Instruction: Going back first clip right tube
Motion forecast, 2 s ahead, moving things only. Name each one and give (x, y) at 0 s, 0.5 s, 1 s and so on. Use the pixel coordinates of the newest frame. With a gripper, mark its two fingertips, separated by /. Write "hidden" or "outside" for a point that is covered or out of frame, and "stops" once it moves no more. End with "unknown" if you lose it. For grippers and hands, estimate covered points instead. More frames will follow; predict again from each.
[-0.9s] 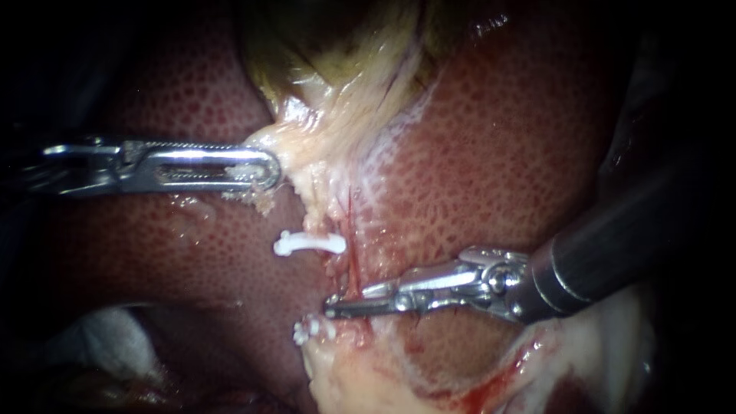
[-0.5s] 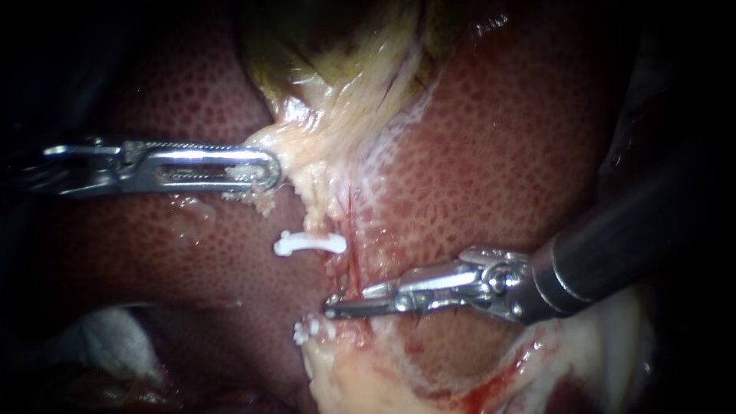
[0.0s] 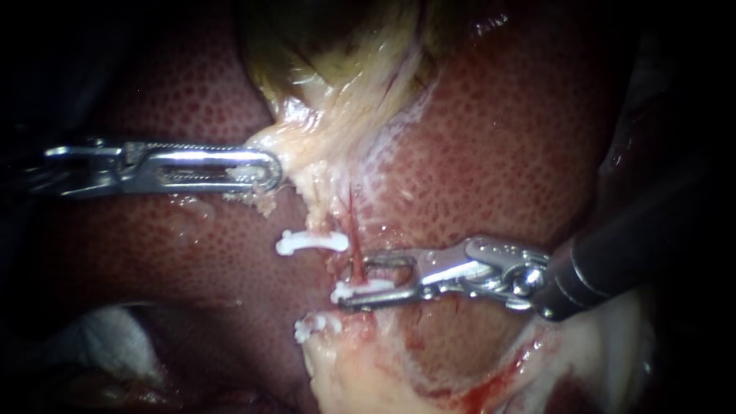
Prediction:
white surgical clip: (362, 290) (362, 290) (368, 290) (374, 290) (377, 290)
white surgical clip: (311, 243) (313, 243) (327, 243) (342, 243) (351, 243)
gallbladder with duct and artery: (339, 83) (339, 83) (346, 84) (353, 85) (357, 85)
left gripper: (282, 171)/(278, 167) (283, 173)/(279, 168) (310, 180)/(306, 175) (337, 188)/(333, 182) (353, 192)/(350, 186)
right gripper: (350, 260)/(340, 305) (420, 230)/(419, 284) (428, 223)/(429, 281) (437, 217)/(439, 278) (442, 213)/(445, 276)

